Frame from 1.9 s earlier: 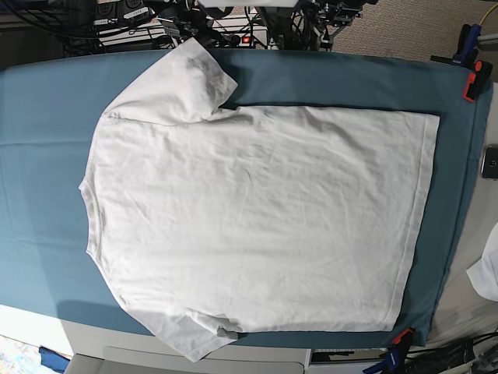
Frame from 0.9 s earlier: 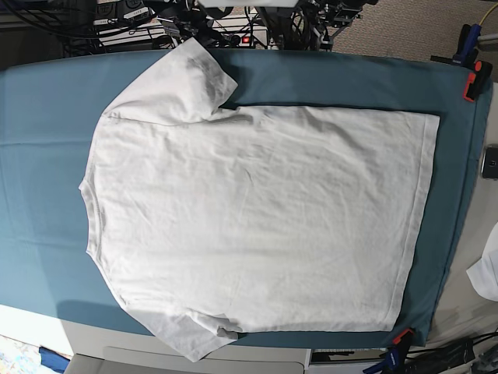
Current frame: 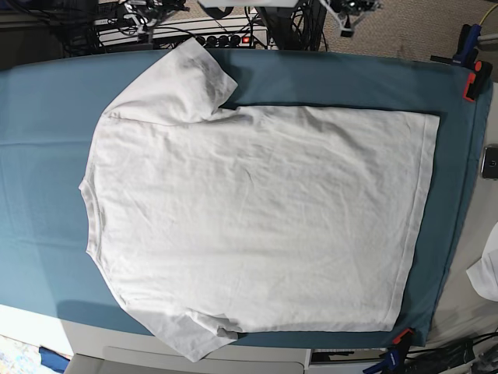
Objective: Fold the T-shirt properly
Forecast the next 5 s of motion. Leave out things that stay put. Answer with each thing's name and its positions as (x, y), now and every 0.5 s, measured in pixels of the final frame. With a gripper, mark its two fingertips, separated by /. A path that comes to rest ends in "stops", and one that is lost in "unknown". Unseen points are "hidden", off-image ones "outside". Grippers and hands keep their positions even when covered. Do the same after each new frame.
robot's left gripper: (339, 8)/(338, 8) outside (403, 20)/(402, 20) (389, 30)/(387, 29) (389, 48)/(388, 47) (389, 49)/(388, 48) (390, 49)/(387, 48) (390, 53)/(387, 51) (390, 53)/(387, 51) (391, 64)/(388, 62) (419, 111)/(413, 109)
robot's right gripper: (161, 4)/(160, 4) outside (84, 44)/(83, 44) (89, 57)/(89, 57) (98, 68)/(97, 68) (106, 79)/(100, 72) (131, 81)/(124, 73) (139, 80)/(135, 72) (154, 84)/(151, 76) (171, 78)/(170, 77) (170, 77)/(169, 76)

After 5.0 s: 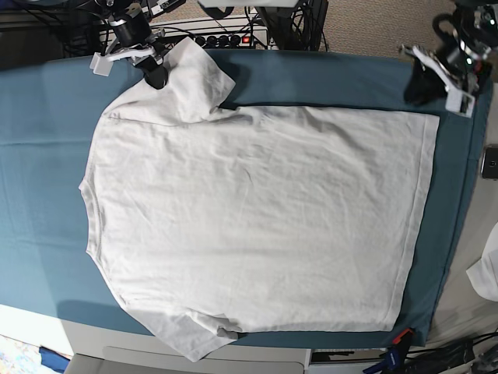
white T-shirt: (251, 212) (251, 212) (251, 212) (251, 212) (251, 212) (251, 208) (250, 205) (245, 180) (242, 164) stops
robot's left gripper: (419, 111)/(413, 109) (459, 137)/(442, 139) (457, 133)/(443, 137) (449, 131)/(435, 134) (437, 131)/(423, 132) (427, 127)/(425, 127) (425, 117)/(423, 117) (431, 98)/(429, 98) (425, 76)/(424, 76) (417, 70)/(415, 70) (417, 66)/(415, 66)
robot's right gripper: (170, 77)/(169, 76) (169, 76)/(169, 75) (169, 76)/(169, 75) (169, 76)/(169, 75) (169, 76)/(169, 75) (169, 75)/(168, 75) (164, 64)/(164, 63) (154, 15)/(154, 14) (155, 9)/(154, 9) (140, 13)/(139, 13) (128, 16)/(127, 16)

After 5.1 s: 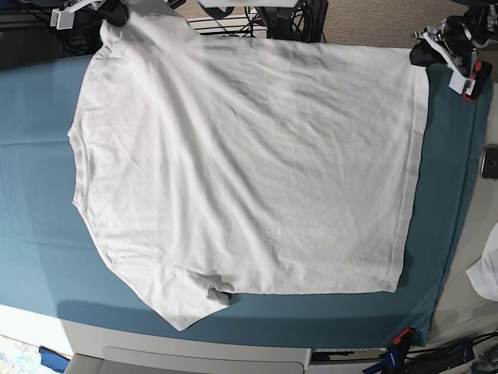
white T-shirt: (242, 160) (244, 156) (243, 170) (241, 184) (240, 199) stops
robot's left gripper: (419, 66)/(417, 66) (436, 75)/(435, 75) (426, 100)/(425, 100) (413, 136)/(411, 136) (424, 142)/(422, 142) (425, 143)/(423, 143) (436, 147)/(417, 145) (442, 149)/(423, 146) (466, 153)/(447, 151) (476, 166)/(456, 165) (476, 166)/(456, 165)
robot's right gripper: (128, 15)/(128, 15) (130, 14)/(129, 14) (125, 76)/(124, 76) (137, 131)/(135, 131) (128, 141)/(126, 141) (123, 149)/(122, 148) (128, 152)/(111, 148) (104, 151)/(88, 146) (64, 114)/(54, 104) (84, 106)/(74, 97) (97, 104)/(85, 96)

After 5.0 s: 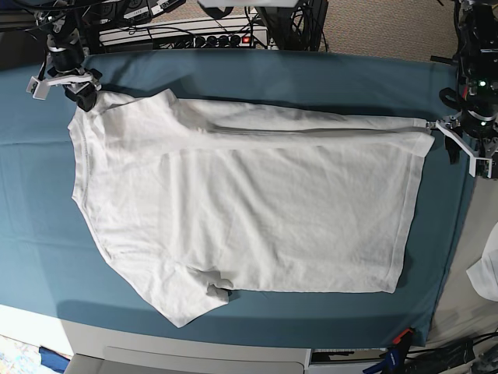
white T-shirt: (240, 200) (240, 200) (240, 200) (240, 200) (240, 200) (240, 200) (240, 200) (242, 192) (244, 176) (245, 168) (245, 166)
robot's left gripper: (476, 166)/(456, 165) (476, 165)/(456, 164) (476, 165)/(456, 164) (451, 148)/(432, 146) (449, 141)/(435, 144) (436, 137)/(424, 139) (429, 136)/(428, 136) (436, 126)/(435, 126) (434, 104)/(433, 104) (443, 97)/(442, 97) (443, 94)/(442, 94)
robot's right gripper: (97, 104)/(85, 96) (90, 102)/(79, 93) (97, 104)/(89, 95) (99, 98)/(98, 97) (101, 99)/(99, 97) (101, 101)/(100, 100) (101, 101)/(100, 100) (96, 94)/(94, 93) (94, 71)/(92, 70) (89, 68)/(87, 67) (89, 68)/(87, 66)

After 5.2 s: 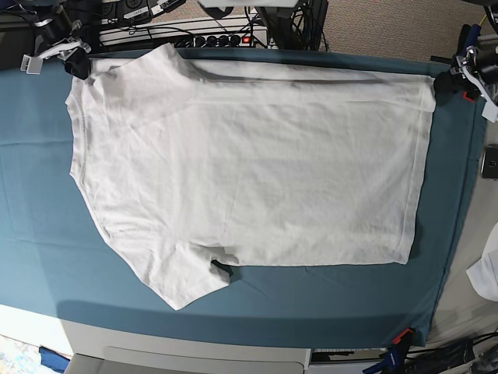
robot's left gripper: (446, 93)/(440, 93) (446, 93)/(438, 92) (434, 107)/(427, 103) (468, 131)/(460, 127) (490, 135)/(481, 132) (490, 135)/(481, 131) (490, 135)/(481, 131) (490, 134)/(481, 131) stops
robot's right gripper: (93, 69)/(86, 66) (69, 66)/(62, 62) (72, 74)/(68, 71) (88, 67)/(85, 63) (100, 72)/(100, 72) (124, 70)/(124, 70) (128, 81)/(128, 81) (162, 105)/(162, 105) (161, 127)/(161, 127) (156, 110)/(156, 110) (69, 96)/(69, 96)

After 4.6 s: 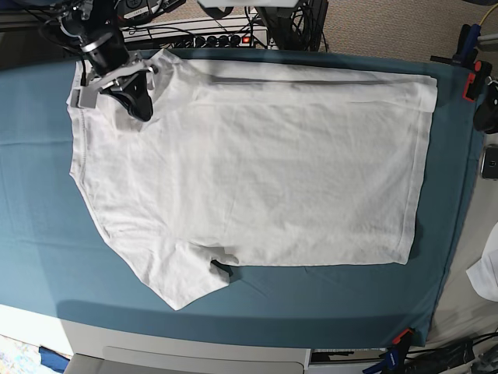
robot's right gripper: (155, 111)/(155, 111) (63, 90)/(63, 90) (104, 76)/(103, 76) (130, 82)/(130, 82) (147, 86)/(132, 85) (140, 81)/(124, 80) (137, 84)/(120, 87) (136, 82)/(119, 86) (132, 77)/(115, 81) (134, 81)/(117, 85) (134, 102)/(134, 102)

